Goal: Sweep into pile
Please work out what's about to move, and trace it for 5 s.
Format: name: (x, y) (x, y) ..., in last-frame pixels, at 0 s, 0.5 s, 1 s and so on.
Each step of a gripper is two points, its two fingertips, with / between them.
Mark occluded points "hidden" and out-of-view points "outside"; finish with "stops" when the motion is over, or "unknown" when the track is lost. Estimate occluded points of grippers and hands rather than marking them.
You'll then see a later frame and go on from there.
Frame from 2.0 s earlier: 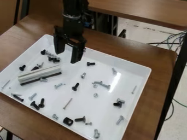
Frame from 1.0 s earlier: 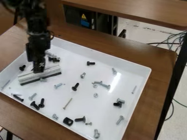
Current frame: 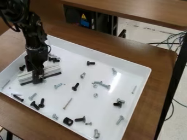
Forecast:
aluminum sweeper bar: (40, 75) (39, 71) (31, 65) (21, 67) (28, 63) (38, 56) (51, 58) (74, 71) (92, 79) (50, 64) (21, 71)
black oblong T-nut: hidden hidden (35, 69) (35, 69) (39, 67) (43, 64) (50, 69) (66, 84) (80, 101) stops
black socket head bolt: (91, 63) (91, 63) (91, 63) (91, 63) (91, 63) (91, 63) (91, 63) (92, 63) hidden (101, 70) (92, 70)
black countersunk screw: (75, 87) (75, 87) (75, 87) (75, 87) (75, 87) (75, 87) (75, 87) (79, 89) (96, 99) (92, 100) (89, 101)
short black screw: (22, 68) (22, 68) hidden hidden hidden hidden hidden (42, 53) (40, 52) hidden (40, 52)
short black screw: hidden hidden (43, 52) (44, 52) (45, 51) (53, 48) (68, 54) (91, 68) (112, 83) stops
short black bolt: (51, 59) (52, 59) (52, 59) (52, 59) (52, 59) (52, 59) (60, 64) (79, 78) (103, 94) stops
short black bolt: (56, 61) hidden (56, 61) (57, 62) (57, 63) (57, 63) (66, 67) (88, 77) (109, 91) stops
short silver bolt: (43, 81) (43, 78) (50, 80) (51, 84) (51, 85) (51, 85) (51, 85) (51, 86) (51, 87) (50, 88) (48, 91)
short silver bolt: (83, 75) (83, 75) (83, 75) (83, 75) (83, 75) (83, 75) (84, 76) (89, 80) (108, 98) stops
silver round head screw: (106, 86) (106, 86) (106, 86) (106, 86) (106, 86) (106, 86) (106, 86) (108, 87) (119, 91) stops
black robot gripper: (30, 72)/(37, 84) (31, 73)/(34, 80) (23, 68)/(27, 74) (13, 69)/(21, 73) (20, 68)/(29, 72) (30, 59)/(37, 64) (42, 61)/(48, 67) (64, 73)/(70, 79) (82, 82)/(88, 89) (39, 68)/(48, 73) (11, 71)/(18, 78)

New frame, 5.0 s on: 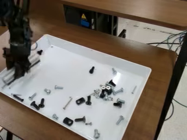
aluminum sweeper bar: (21, 71) (20, 79) (39, 87) (65, 99) (77, 101) (64, 85) (40, 67) (46, 59) (60, 61) (78, 70) (96, 79)
black oblong T-nut: (80, 101) (80, 101) (80, 101) (83, 102) (100, 110) (104, 112) stops
black oblong T-nut: (68, 122) (68, 122) (68, 122) (78, 127) (95, 135) (98, 136) stops
black socket head bolt: (92, 70) (85, 64) (86, 59) hidden hidden (86, 57) (86, 57) (86, 57) (91, 61) (103, 70) (115, 79)
black countersunk screw: (89, 101) (89, 101) (89, 101) (91, 101) hidden (102, 104) stops
dark countersunk bolt: (80, 120) (80, 120) (80, 120) (82, 120) (95, 125) (98, 127) stops
black countersunk screw: (35, 106) (37, 107) (48, 111) (69, 119) (86, 127) (89, 129) stops
black countersunk screw: (42, 103) (43, 103) (48, 104) (71, 109) (90, 117) (91, 117) (91, 117) (91, 116) (90, 114) stops
long black screw: (18, 98) (21, 100) (36, 108) (61, 120) (80, 131) (83, 133) stops
short silver bolt: (48, 91) (43, 94) hidden hidden hidden (95, 110) stops
bluish silver screw: (59, 87) (59, 87) hidden hidden hidden (97, 107) stops
bluish silver screw: (32, 97) (34, 98) (41, 104) (64, 114) (84, 122) (87, 122) stops
long thin silver screw: (68, 103) (68, 103) (68, 103) (78, 109) (95, 117) (97, 118) stops
silver socket head bolt: (96, 134) (96, 134) (96, 134) (96, 134) (105, 134) (112, 132) (108, 135) (105, 136) stops
small silver bolt: (114, 71) (114, 71) (114, 71) (114, 71) (114, 71) (114, 71) (114, 71) (114, 71) (115, 71) (117, 72) (119, 73)
black robot gripper: (11, 71)/(18, 78) (10, 81)/(17, 88) (28, 91)/(36, 97) (55, 103)/(63, 109) (67, 105)/(77, 111) (53, 90)/(63, 95) (31, 70)/(39, 75) (37, 61)/(44, 67) (51, 62)/(56, 69) (68, 71)/(72, 78) (85, 79)/(89, 87)

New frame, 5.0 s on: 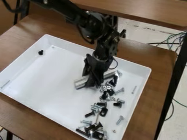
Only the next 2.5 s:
aluminum sweeper bar: (96, 79) (93, 88) (96, 97) (87, 92) (65, 84) (47, 80)
black oblong T-nut: (104, 112) (104, 112) (106, 117) (110, 126) (111, 128) (111, 128)
black socket head bolt: (115, 79) (116, 83) (119, 85) (121, 87) stops
black countersunk screw: (102, 104) (102, 105) (107, 112) (111, 119) (112, 120) (112, 120)
black countersunk screw: (90, 114) (90, 114) (90, 118) (89, 119) stops
short black screw: (112, 83) (113, 87) (118, 95) (120, 99) stops
short black bolt: (105, 95) (102, 97) (111, 107) (116, 113) stops
short black bolt: (110, 92) (111, 95) (115, 102) (117, 107) stops
short silver bolt: (95, 110) (95, 110) (96, 114) (97, 118) stops
bluish silver screw: (98, 106) (98, 107) (101, 113) (104, 121) (105, 122) (105, 122)
short silver bolt: (111, 99) (114, 100) (122, 108) (125, 112) stops
black robot gripper: (85, 79)/(89, 87) (82, 88)/(86, 96) (84, 97)/(89, 106) (76, 93)/(82, 101) (55, 87)/(63, 94) (37, 84)/(46, 89)

